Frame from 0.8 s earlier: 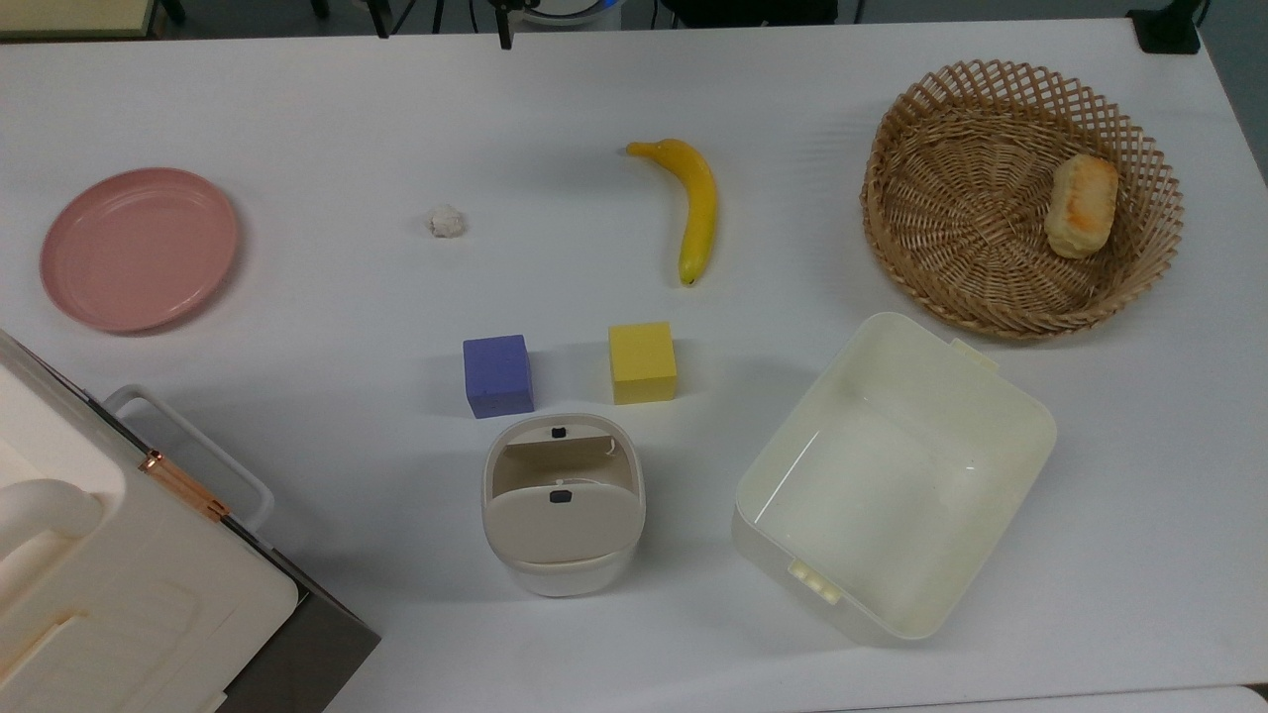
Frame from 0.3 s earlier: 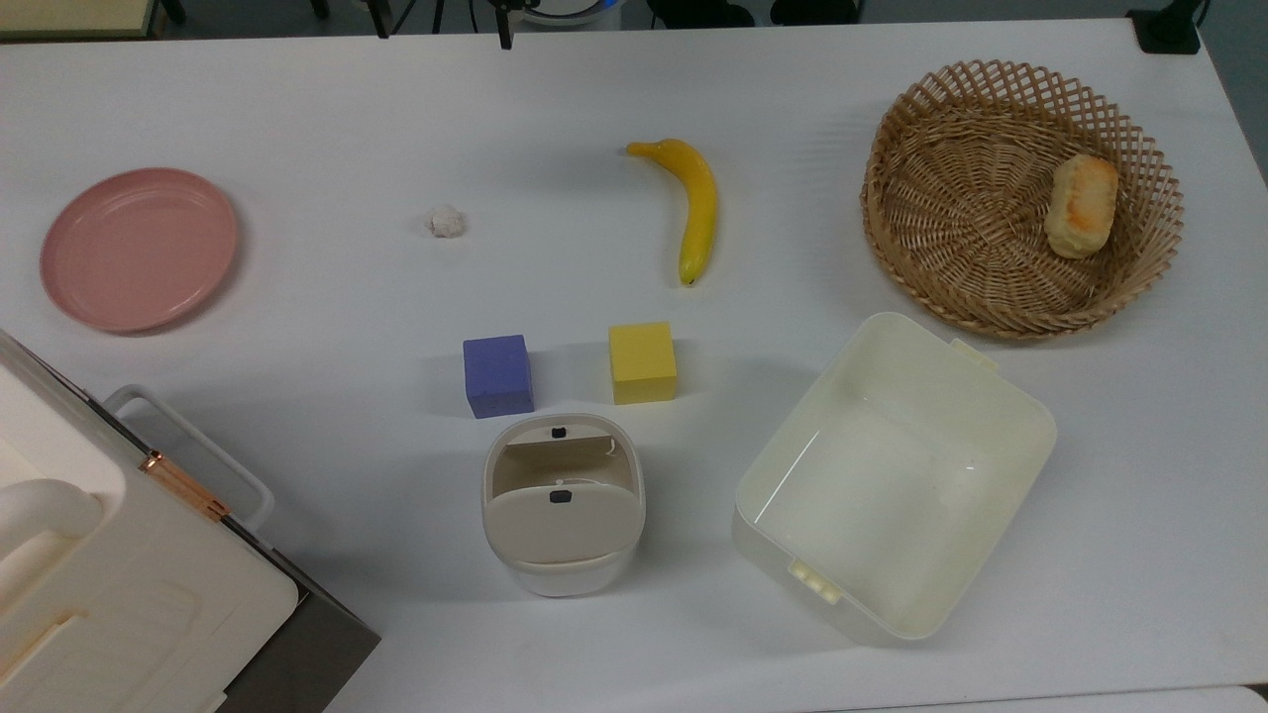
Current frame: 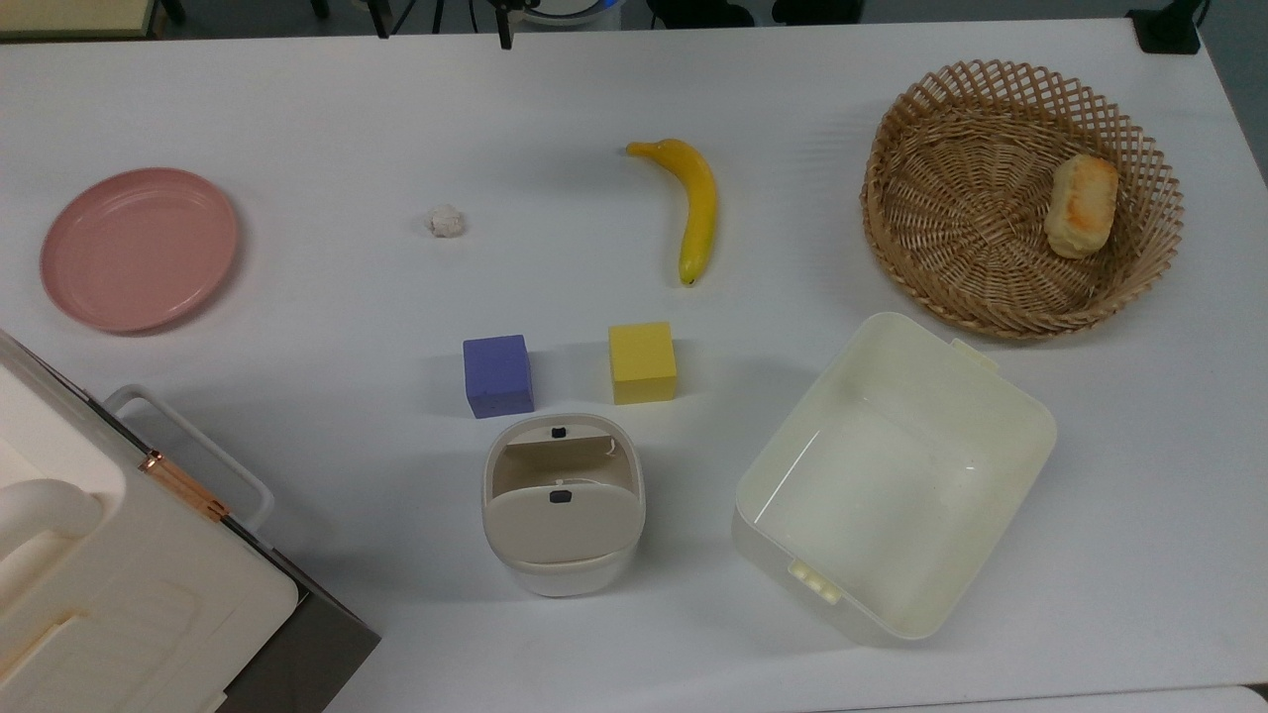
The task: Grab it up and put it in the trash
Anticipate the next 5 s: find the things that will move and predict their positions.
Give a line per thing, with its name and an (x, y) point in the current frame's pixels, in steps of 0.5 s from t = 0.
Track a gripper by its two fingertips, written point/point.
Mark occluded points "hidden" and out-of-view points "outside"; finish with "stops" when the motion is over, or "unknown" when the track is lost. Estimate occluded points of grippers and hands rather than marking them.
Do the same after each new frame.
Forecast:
gripper: (391, 31)/(502, 41) (391, 32)/(502, 42) (393, 33)/(505, 42) (393, 34)/(505, 43) (393, 34)/(505, 43) (393, 37)/(504, 46) (381, 49)/(485, 61) (398, 118)/(490, 130) (402, 187)/(486, 198) (398, 200)/(472, 210) (406, 206)/(465, 214)

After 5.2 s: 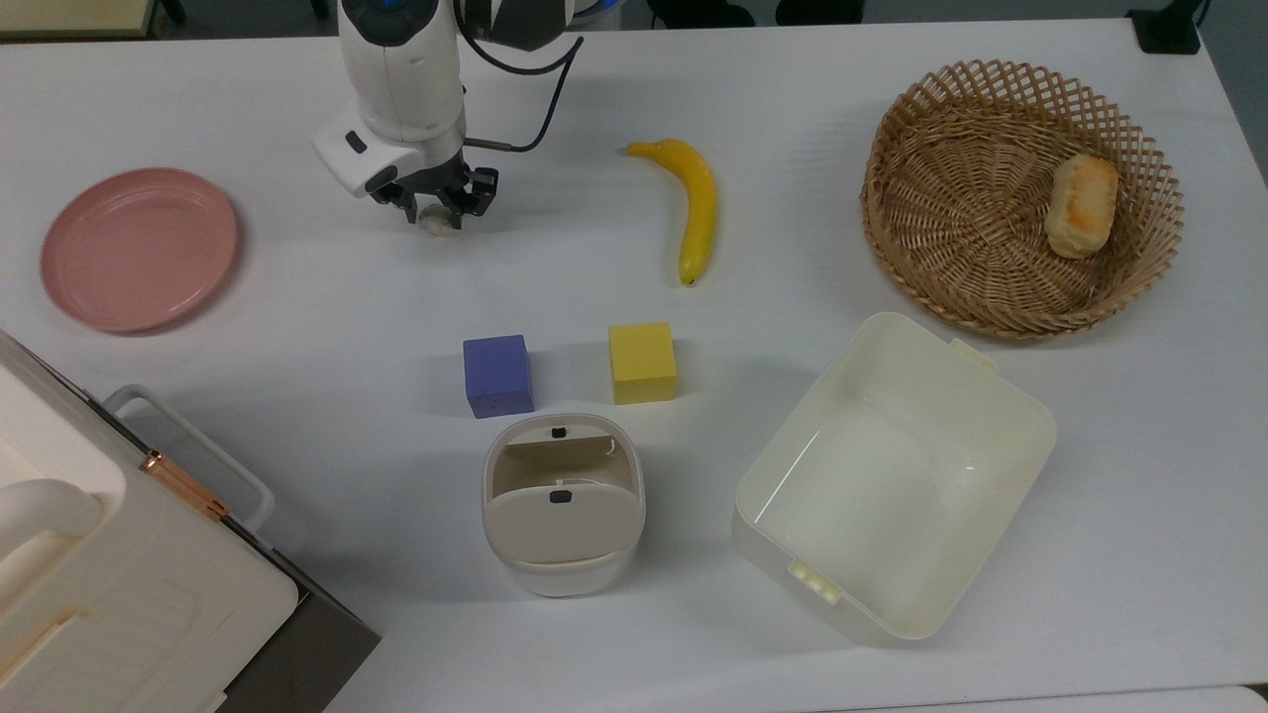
crumpled white paper ball: (438, 220) (428, 226) (396, 231) (435, 263) (505, 371) (542, 449) (556, 489) stops
gripper: (413, 215)/(460, 221) (421, 222)/(442, 225) (384, 226)/(409, 229) (414, 255)/(442, 257) (492, 377)/(521, 376) (530, 456)/(560, 454) (504, 457)/(590, 452) (528, 411)/(613, 409) (500, 242)/(594, 245) (464, 134)/(572, 143) (444, 90)/(552, 101)

